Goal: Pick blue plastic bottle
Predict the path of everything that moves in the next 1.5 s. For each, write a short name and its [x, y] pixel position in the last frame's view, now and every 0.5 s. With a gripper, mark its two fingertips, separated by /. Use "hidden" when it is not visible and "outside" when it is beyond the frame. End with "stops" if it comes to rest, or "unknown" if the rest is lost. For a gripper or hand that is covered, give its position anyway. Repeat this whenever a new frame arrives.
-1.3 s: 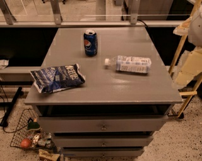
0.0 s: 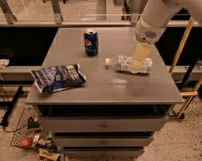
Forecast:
robot gripper: [134, 72]/[134, 40] [126, 74]/[128, 49] [122, 72]/[126, 58] [122, 67]/[125, 54]

